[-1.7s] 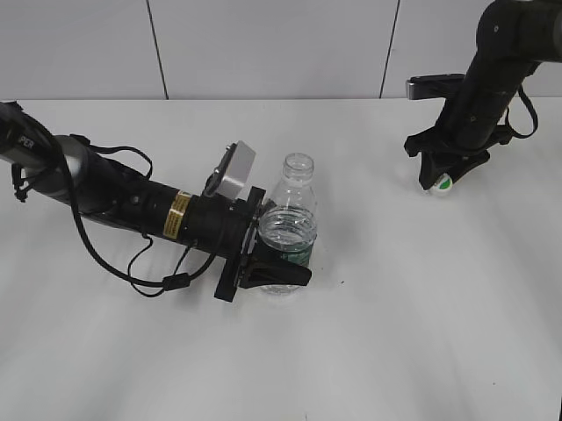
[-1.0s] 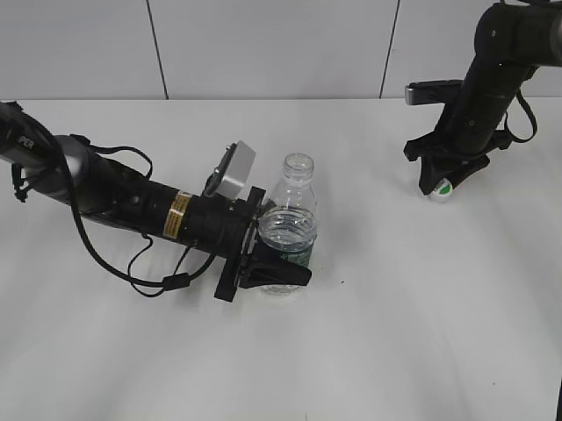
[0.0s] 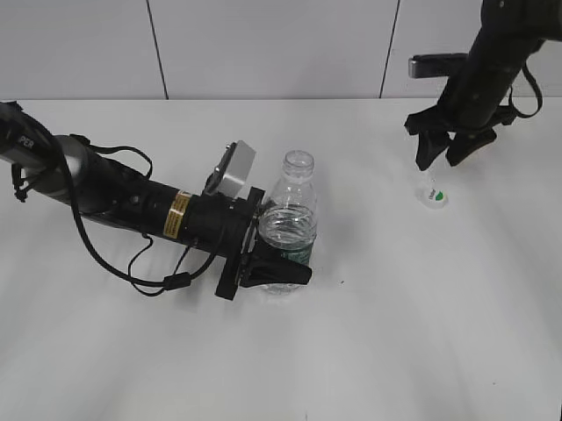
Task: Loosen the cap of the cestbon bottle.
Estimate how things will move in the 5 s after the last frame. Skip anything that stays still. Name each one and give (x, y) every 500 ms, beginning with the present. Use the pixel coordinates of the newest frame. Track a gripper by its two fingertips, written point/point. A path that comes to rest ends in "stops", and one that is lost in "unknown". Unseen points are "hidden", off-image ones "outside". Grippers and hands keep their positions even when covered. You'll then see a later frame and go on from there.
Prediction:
clear water bottle with green label: (289, 225) (291, 221) (292, 216) (291, 214) (287, 217) stops
robot's left gripper: (316, 250)/(312, 275) (317, 247)/(313, 273) (318, 238)/(317, 262) (317, 234)/(317, 260) (315, 230)/(316, 259) (313, 199)/(312, 230) (317, 148)/(317, 182) (305, 79)/(306, 112) outside/(169, 13) (60, 33)/(96, 44) (71, 69)/(106, 65)
robot's right gripper: (422, 168)/(447, 164) (425, 126)/(451, 122) (426, 126)/(452, 122) (423, 126)/(449, 122) (423, 126)/(449, 122) (423, 126)/(449, 122) (426, 91)/(453, 86) (428, 64)/(456, 60) (430, 62)/(458, 58) (435, 60)/(464, 55) (437, 60)/(466, 55)

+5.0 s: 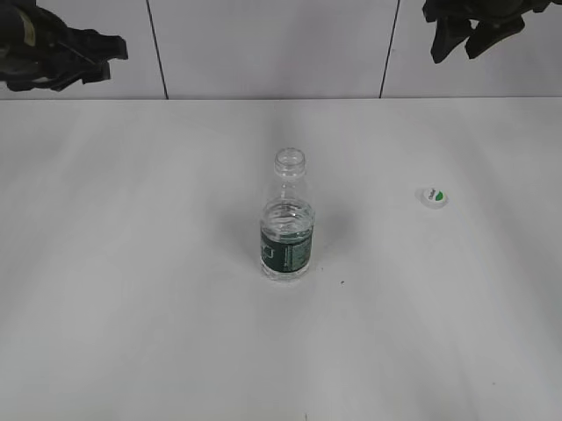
robot's left gripper: (74, 69)/(109, 66) (91, 87)/(125, 85) (86, 127)/(120, 128) (58, 120)/(92, 121) (37, 132)/(72, 134) (29, 143)/(62, 144) outside outside outside stops
robot's right gripper: (437, 60)/(466, 55) (437, 60)/(466, 55) (437, 60)/(466, 55) (444, 57)/(475, 56) (506, 86)/(544, 83) outside outside outside stops

